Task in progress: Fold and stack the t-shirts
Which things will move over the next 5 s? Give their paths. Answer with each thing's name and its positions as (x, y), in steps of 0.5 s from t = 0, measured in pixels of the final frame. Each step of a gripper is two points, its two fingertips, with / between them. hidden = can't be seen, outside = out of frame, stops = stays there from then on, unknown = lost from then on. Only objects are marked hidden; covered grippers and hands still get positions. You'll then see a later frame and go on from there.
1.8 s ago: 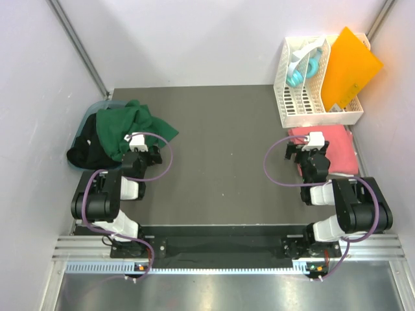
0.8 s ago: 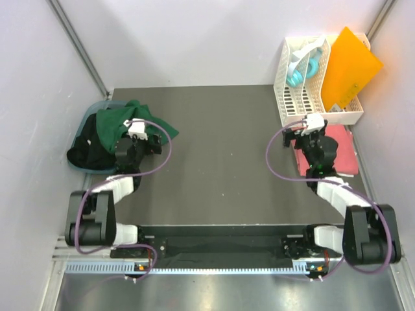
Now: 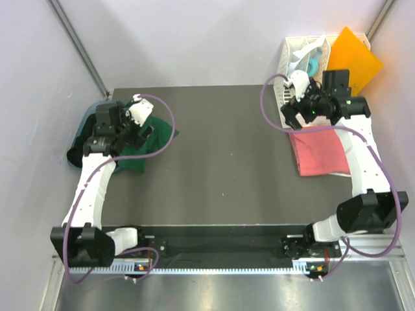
green t-shirt: (132, 132) (132, 132) (132, 132) (132, 132) (132, 132) (140, 129) (161, 121) (186, 117) (211, 147) (217, 163) (217, 163)
robot's left gripper: (120, 121)/(141, 135) (131, 126)/(151, 137) (142, 132)/(157, 141) (139, 126)/(153, 139) (133, 136)/(144, 149) (142, 153)/(143, 153) (154, 120)/(154, 120) (209, 96)/(209, 96) (215, 93)/(226, 115) (175, 122)/(188, 140) (164, 116)/(178, 133)
robot's right gripper: (286, 123)/(303, 105) (274, 123)/(288, 110) (260, 125)/(271, 110) (250, 123)/(260, 103) (241, 127)/(251, 106) (245, 123)/(255, 102) (248, 123)/(259, 102) (269, 98)/(288, 82) (279, 89)/(300, 76) (267, 120)/(283, 103) (259, 153)/(268, 137)

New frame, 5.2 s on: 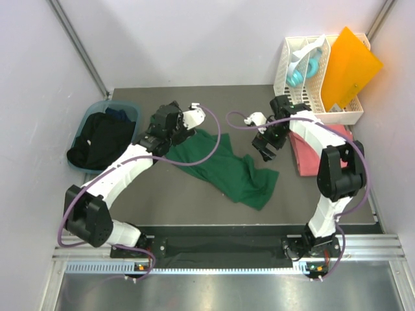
green t-shirt: (217, 163) (217, 163) (217, 163) (217, 163) (217, 163) (217, 163) (221, 159) (244, 134) (254, 106) (242, 106) (242, 119)
robot's left gripper: (163, 114)/(176, 131) (167, 117)/(178, 134) (166, 118)/(177, 132) (171, 121)/(179, 136) (162, 113)/(172, 128) (156, 110)/(167, 124) (156, 108)/(167, 123) (155, 110)/(166, 124) (157, 111)/(169, 125) (160, 110)/(171, 122) (162, 110)/(173, 122)
robot's right gripper: (265, 160)/(274, 145) (275, 175)/(284, 160) (256, 141)/(266, 128) (238, 138)/(248, 127) (225, 141)/(235, 131) (223, 141)/(230, 133) (225, 137)/(225, 137) (255, 92)/(255, 92) (267, 54)/(267, 54) (261, 23)/(261, 23) (253, 32)/(266, 23)

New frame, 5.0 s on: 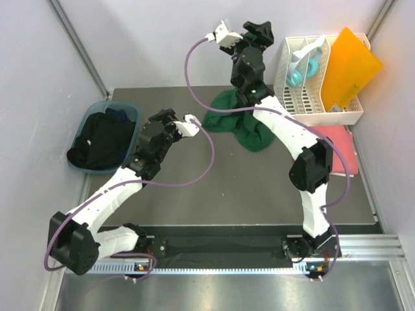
green t-shirt: (243, 121) (243, 121) (243, 121) (248, 117) (248, 117) (248, 117) (248, 117) (243, 115) (237, 110) (204, 115) (212, 138)
robot's left gripper: (162, 111)/(173, 122) (157, 113)/(168, 124) (157, 117)/(167, 127) (142, 122)/(152, 131) (113, 122)/(122, 126) (115, 122)/(125, 126) (116, 121)/(126, 125) (120, 121)/(130, 125) (120, 120)/(129, 122) (118, 118)/(126, 119) (117, 115)/(125, 116)
robot's right gripper: (252, 35)/(268, 22) (268, 63)/(284, 49) (273, 80)/(288, 65) (233, 140)/(238, 123) (229, 138)/(233, 122) (227, 132)/(229, 123) (227, 127)/(227, 127) (220, 101)/(220, 101) (203, 87)/(203, 87) (188, 49)/(188, 49) (236, 16)/(236, 16)

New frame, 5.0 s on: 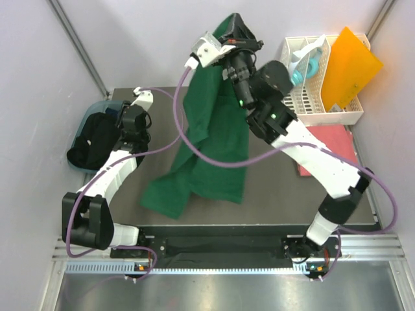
green t-shirt: (209, 137) (240, 145) (241, 149) (241, 149) (241, 149) (241, 149) (241, 148) (235, 145) (221, 137) (215, 132) (215, 132)
robot's left gripper: (117, 115)/(125, 116) (116, 115)/(124, 116) (134, 122)/(144, 127) (179, 163)/(182, 175) (196, 174)/(201, 185) (198, 191)/(203, 201) (202, 194)/(202, 194) (202, 162)/(202, 163) (130, 88)/(130, 88) (143, 96)/(154, 112) (159, 132)/(168, 149)
robot's right gripper: (234, 14)/(234, 14) (260, 71)/(261, 70) (269, 83)/(277, 65) (290, 132)/(298, 113) (288, 134)/(299, 116) (284, 135)/(295, 117) (281, 131)/(291, 113) (279, 131)/(289, 114) (276, 129)/(287, 111) (273, 133)/(284, 115) (271, 155)/(276, 136)

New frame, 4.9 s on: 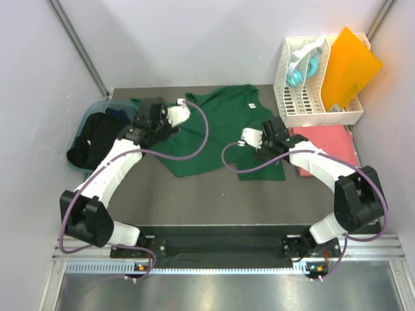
green t-shirt: (215, 132) (215, 132) (215, 132) (216, 129) (217, 126) (218, 123) (218, 124) (217, 124) (217, 124) (216, 123) (213, 121)
robot's left gripper: (147, 111)/(159, 128) (169, 158)/(178, 175) (170, 169)/(178, 184) (175, 167)/(177, 171) (177, 133)/(177, 133) (178, 113)/(178, 113) (182, 114)/(182, 114) (183, 113)/(183, 113) (180, 112)/(180, 112) (179, 135)/(179, 135) (192, 127)/(195, 142)
robot's right gripper: (273, 155)/(278, 135) (271, 154)/(276, 135) (271, 149)/(276, 130) (271, 149)/(277, 130) (273, 148)/(280, 129) (269, 161)/(272, 142) (264, 180)/(261, 161) (260, 183)/(258, 167) (259, 173)/(259, 172) (277, 145)/(277, 145) (289, 124)/(289, 124)

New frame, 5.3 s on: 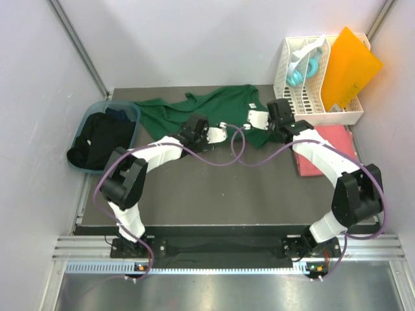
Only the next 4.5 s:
green t-shirt: (211, 119) (211, 118) (211, 117) (211, 117) (211, 117) (211, 117) (212, 115) (215, 109) (223, 98) (229, 84)
robot's left gripper: (190, 125)/(195, 143) (187, 143)/(190, 152) (191, 146)/(195, 156) (191, 150)/(195, 159) (189, 146)/(193, 154) (192, 150)/(192, 150) (184, 137)/(184, 137) (164, 91)/(164, 91) (114, 72)/(114, 72) (81, 23)/(81, 23)
robot's right gripper: (289, 122)/(289, 122) (286, 115)/(286, 115) (289, 113)/(289, 113) (289, 112)/(289, 112) (291, 112)/(291, 112) (289, 111)/(289, 111) (288, 110)/(288, 110) (291, 101)/(291, 101) (328, 56)/(328, 56) (387, 14)/(387, 14)

